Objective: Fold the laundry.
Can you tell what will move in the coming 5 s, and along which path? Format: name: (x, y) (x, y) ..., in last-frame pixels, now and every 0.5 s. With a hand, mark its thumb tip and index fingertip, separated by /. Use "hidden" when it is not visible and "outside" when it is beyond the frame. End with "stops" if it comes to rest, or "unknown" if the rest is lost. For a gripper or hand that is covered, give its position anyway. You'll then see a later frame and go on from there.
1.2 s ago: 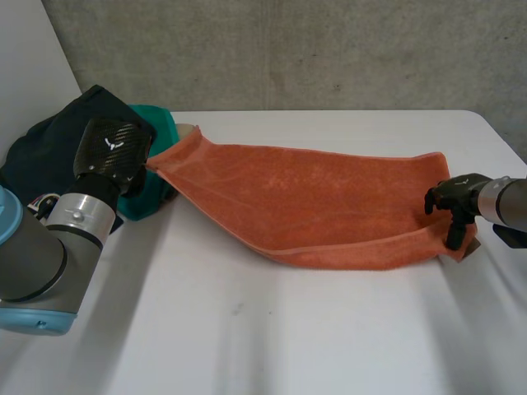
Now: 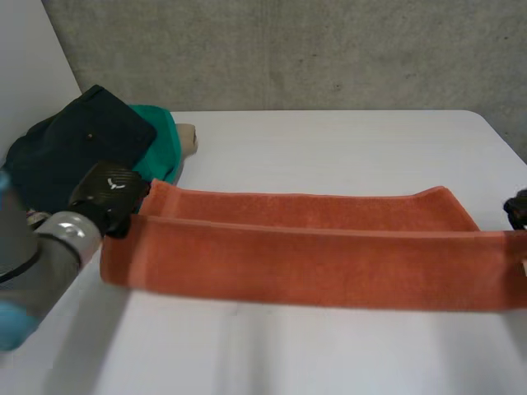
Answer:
orange towel: (317, 248) (323, 216) (312, 185) (306, 169) (323, 214) (332, 225) (338, 213) (339, 211) (335, 214) (330, 216) (326, 218)
left robot hand: (132, 218)/(144, 197) (163, 171)/(173, 156) (158, 158)/(167, 141) (154, 154)/(162, 136) (151, 189)/(163, 169) (168, 190)/(184, 155) (198, 167)/(220, 109) (189, 197)/(213, 130) (192, 199)/(217, 128) (195, 200)/(220, 126) (198, 202)/(224, 123)
right robot hand: (519, 230)/(511, 217) (467, 177)/(457, 162) (463, 165)/(455, 148) (466, 163)/(458, 144) (499, 205)/(483, 182) (505, 219)/(487, 182) (492, 215)/(477, 156) (508, 249)/(497, 228) (477, 249)/(465, 225) (447, 248)/(434, 222) (416, 247)/(402, 219)

